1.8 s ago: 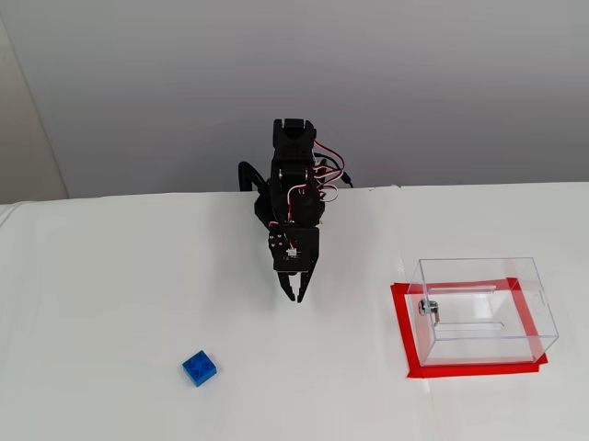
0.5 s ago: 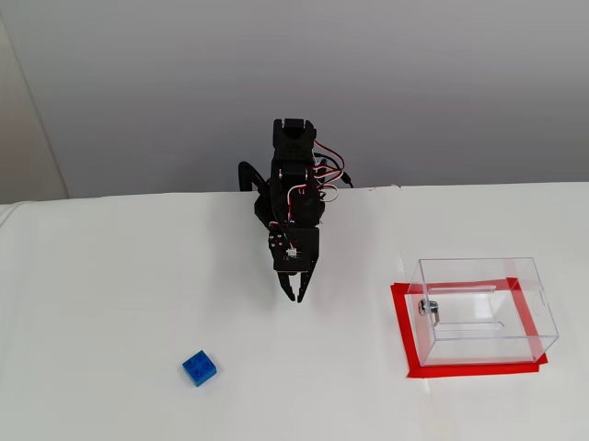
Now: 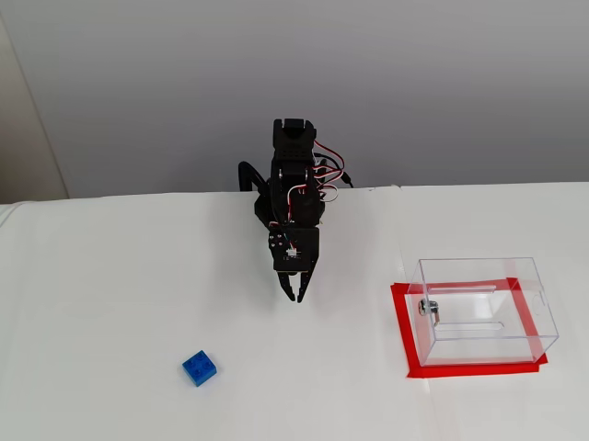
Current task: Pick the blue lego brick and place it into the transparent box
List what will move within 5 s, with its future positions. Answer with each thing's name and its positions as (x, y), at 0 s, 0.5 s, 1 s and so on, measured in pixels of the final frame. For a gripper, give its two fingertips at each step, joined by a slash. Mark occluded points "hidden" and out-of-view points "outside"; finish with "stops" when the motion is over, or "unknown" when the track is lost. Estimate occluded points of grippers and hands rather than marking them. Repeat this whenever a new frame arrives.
black robot gripper: (294, 300)/(299, 301) (294, 300)/(299, 301) (294, 300)/(299, 301) (294, 300)/(299, 301) (294, 300)/(299, 301) (294, 300)/(299, 301) (298, 298)/(304, 299) (306, 287)/(312, 287) (310, 271)/(317, 272) (305, 251)/(312, 252) (267, 256)/(274, 258)

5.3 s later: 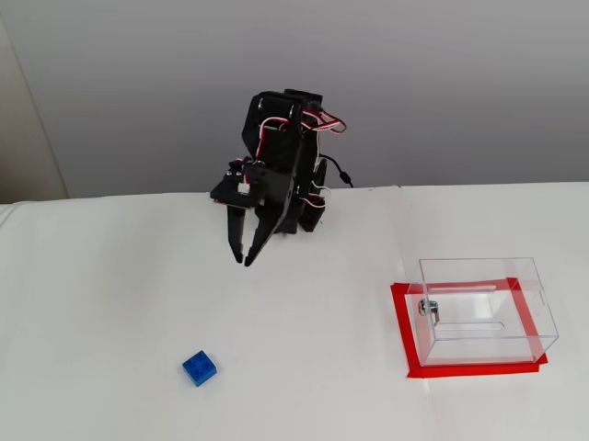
black robot gripper: (239, 263)/(247, 266) (202, 269)/(221, 283) (166, 275)/(196, 300) (161, 290)/(208, 320) (168, 305)/(219, 333) (168, 313)/(217, 341) (166, 319)/(213, 348) (164, 327)/(209, 356) (165, 338)/(208, 367) (166, 350)/(208, 379) (173, 356)/(211, 381)

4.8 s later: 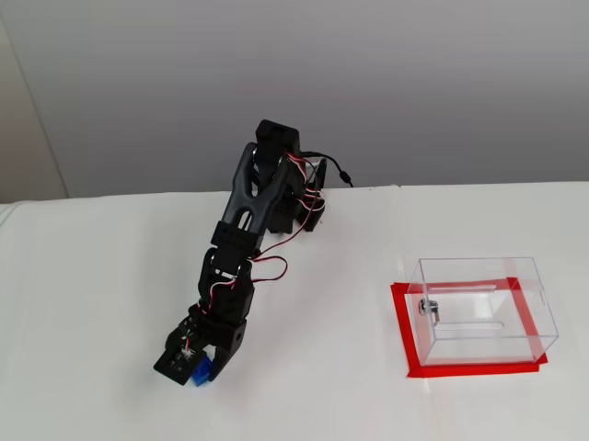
blue lego brick: (199, 368) (200, 368) (203, 367) (205, 357) (216, 330) (250, 304) (335, 289) (419, 274) (479, 262) (506, 273) (503, 279)
black robot gripper: (168, 352)/(210, 380) (180, 362)/(212, 382) (188, 369)/(212, 381) (189, 361)/(214, 373) (199, 335)/(228, 345) (232, 313)/(265, 318) (319, 303)/(352, 296) (408, 291)/(435, 275) (473, 280)/(493, 258) (503, 291)/(520, 267) (500, 295)/(520, 268)

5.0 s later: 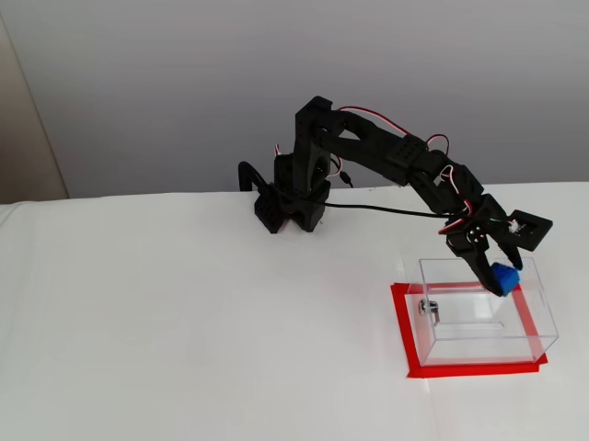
blue lego brick: (503, 279) (514, 322) (508, 324) stops
black robot gripper: (500, 295)/(520, 268) (487, 304)/(520, 269) (487, 304)/(520, 269) (462, 290)/(485, 267) (437, 276)/(451, 265) (407, 266)/(413, 264) (356, 271)/(363, 271) (306, 276)/(313, 277) (301, 302)/(307, 303) (293, 300)/(298, 302) (292, 300)/(298, 302)

